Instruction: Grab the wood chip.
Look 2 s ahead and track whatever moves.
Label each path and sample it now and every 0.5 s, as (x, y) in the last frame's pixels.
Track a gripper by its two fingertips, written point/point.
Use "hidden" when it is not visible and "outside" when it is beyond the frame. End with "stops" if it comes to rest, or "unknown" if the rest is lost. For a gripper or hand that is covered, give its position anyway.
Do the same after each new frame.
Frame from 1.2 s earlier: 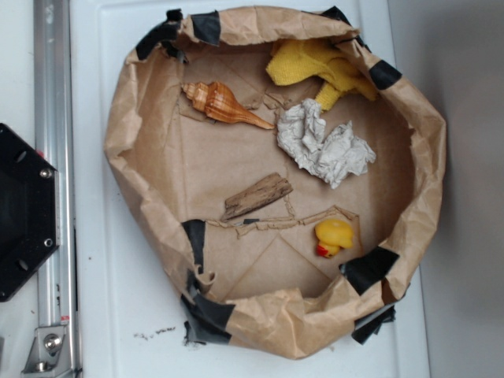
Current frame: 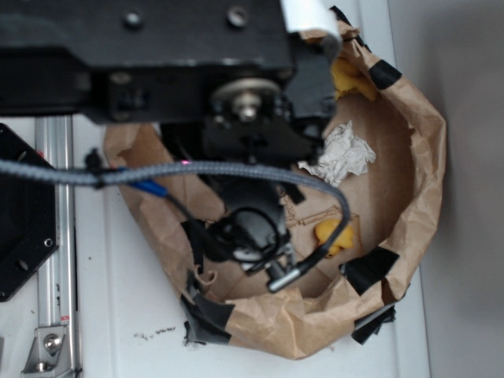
yellow rubber duck: (333, 237) (333, 237) (333, 237) (337, 236) (344, 233)
black robot gripper: (261, 250)/(220, 142) (275, 247)/(238, 145) (289, 244)/(255, 148) (290, 237)/(260, 142) (283, 227)/(257, 129)

